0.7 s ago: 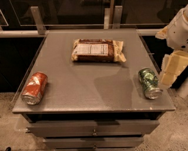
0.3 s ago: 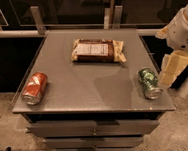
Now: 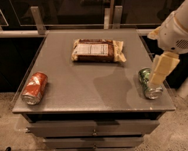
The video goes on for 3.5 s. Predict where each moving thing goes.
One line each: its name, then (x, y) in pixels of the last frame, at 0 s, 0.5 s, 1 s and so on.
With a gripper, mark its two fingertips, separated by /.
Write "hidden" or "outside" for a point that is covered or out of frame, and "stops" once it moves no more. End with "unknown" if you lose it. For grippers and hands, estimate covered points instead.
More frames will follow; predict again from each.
robot gripper: (152, 86)/(149, 36) (127, 83)/(127, 36) (109, 77)/(111, 35) (94, 71)/(97, 34) (86, 66)/(92, 35) (86, 63)/(92, 39) (87, 60)/(92, 43) (88, 58)/(93, 45)

